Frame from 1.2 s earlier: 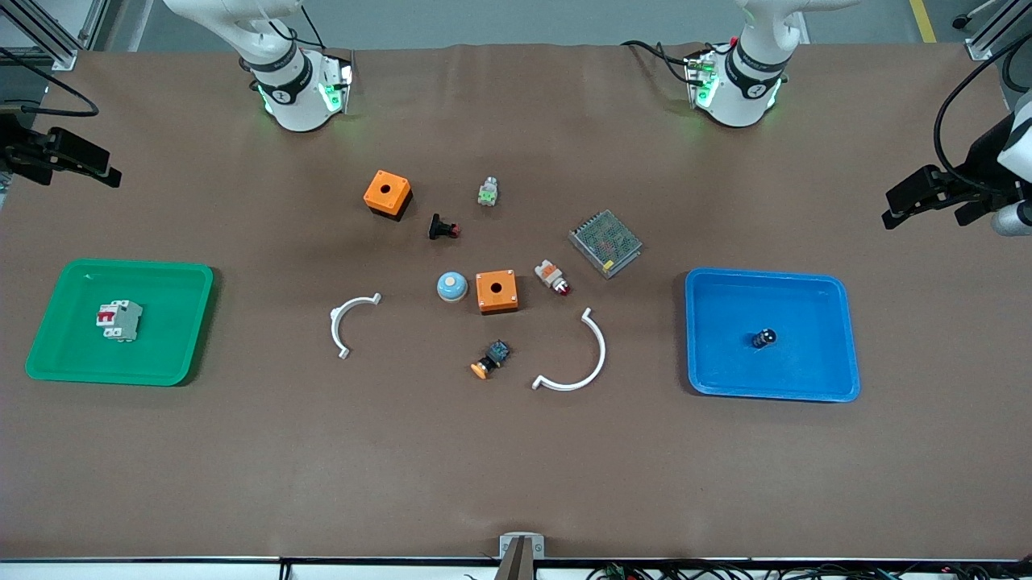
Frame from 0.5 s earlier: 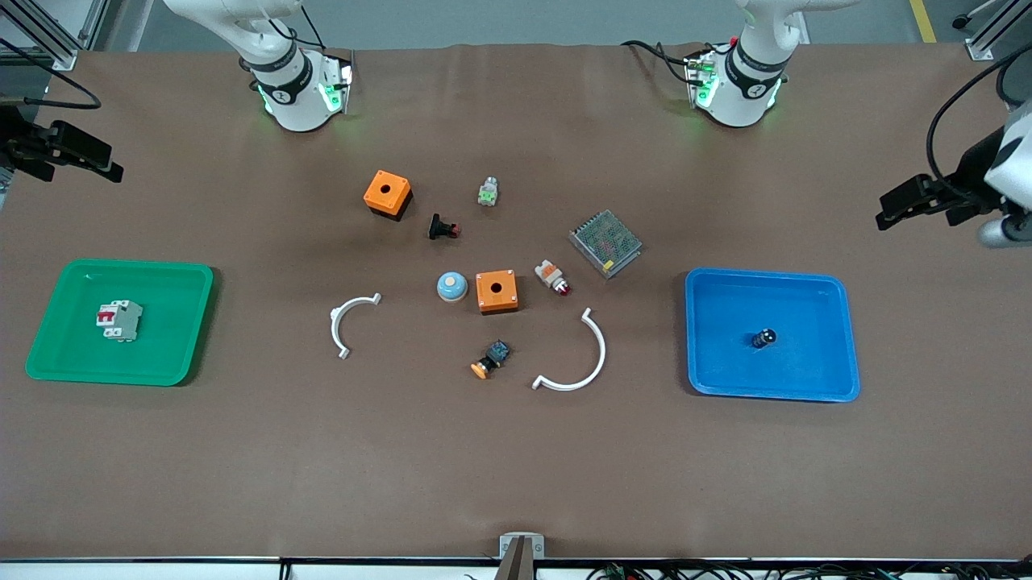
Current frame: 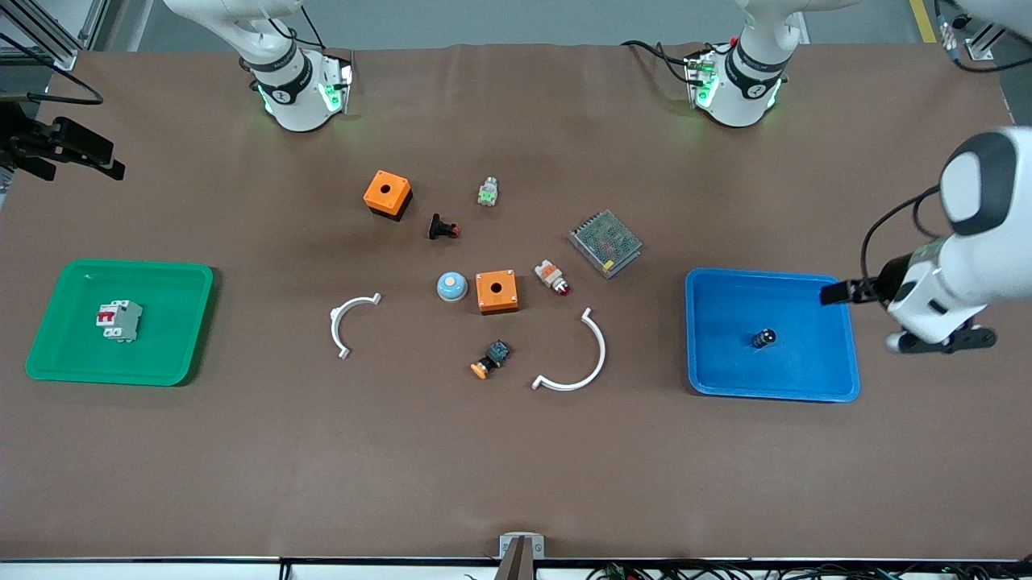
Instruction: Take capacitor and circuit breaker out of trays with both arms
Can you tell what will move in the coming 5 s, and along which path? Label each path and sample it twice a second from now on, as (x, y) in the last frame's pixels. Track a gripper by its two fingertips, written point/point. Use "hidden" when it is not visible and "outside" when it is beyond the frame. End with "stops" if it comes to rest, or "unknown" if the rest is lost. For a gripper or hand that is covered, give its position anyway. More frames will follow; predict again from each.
small black capacitor: (764, 338) (764, 338) (764, 338) (764, 338) (764, 338) (764, 338) (765, 335) (702, 336) (619, 343) (582, 348) (562, 351)
white and red circuit breaker: (119, 319) (119, 319) (119, 319) (119, 319) (119, 319) (119, 319) (119, 319) (119, 319) (122, 315) (130, 305) (203, 303)
robot's left gripper: (822, 303)/(874, 298) (785, 348)/(831, 344) (766, 349)/(810, 346) (753, 343)/(794, 340) (746, 341)/(779, 339) (751, 341)/(769, 340) (757, 344)/(773, 344) (718, 331)/(735, 329) (605, 352)/(621, 347) (568, 354)/(583, 350) (565, 349)/(580, 345)
robot's right gripper: (57, 174)/(120, 173) (56, 179)/(120, 178) (62, 185)/(126, 183) (74, 191)/(137, 188) (58, 291)/(112, 293) (52, 320)/(101, 321) (73, 320)/(117, 319) (89, 324)/(132, 322) (110, 324)/(132, 321) (105, 318)/(123, 316) (194, 301)/(214, 301)

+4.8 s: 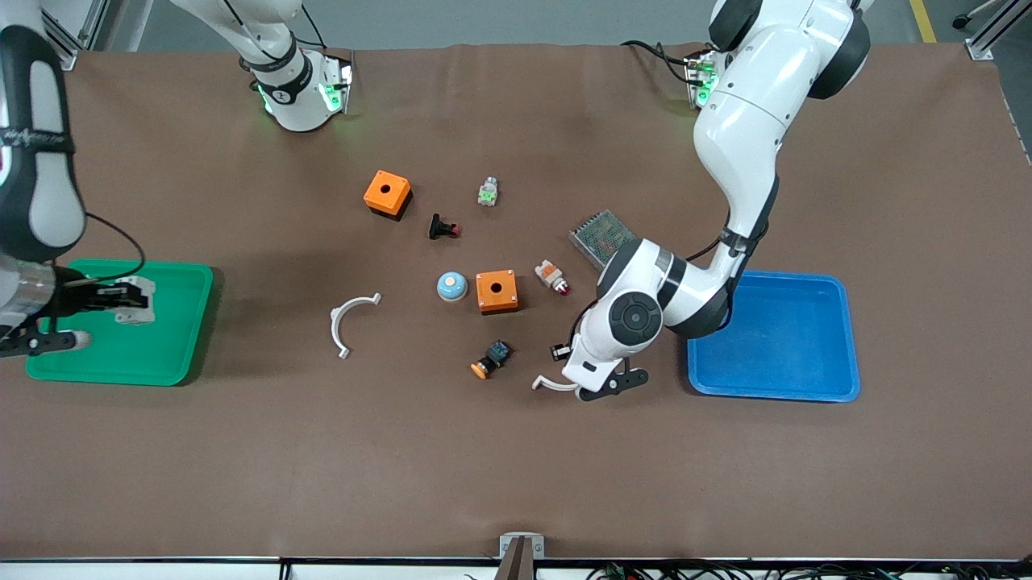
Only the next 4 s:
white and red circuit breaker: (134, 300) (282, 307) (368, 324) (395, 334) (405, 337) stops
robot's left gripper: (567, 352)/(582, 347) (565, 349)/(580, 344) (559, 359)/(600, 346) (686, 329)/(738, 320) (813, 266)/(869, 261) (848, 238)/(908, 233) (857, 238)/(919, 232) (864, 238)/(925, 232) (867, 239)/(929, 232)
robot's right gripper: (127, 305)/(147, 303) (290, 305)/(310, 305) (360, 321)/(379, 324) (393, 330)/(410, 334) (381, 337)/(416, 344) (294, 326)/(343, 329) (156, 268)/(213, 269) (80, 237)/(140, 239) (69, 236)/(131, 236)

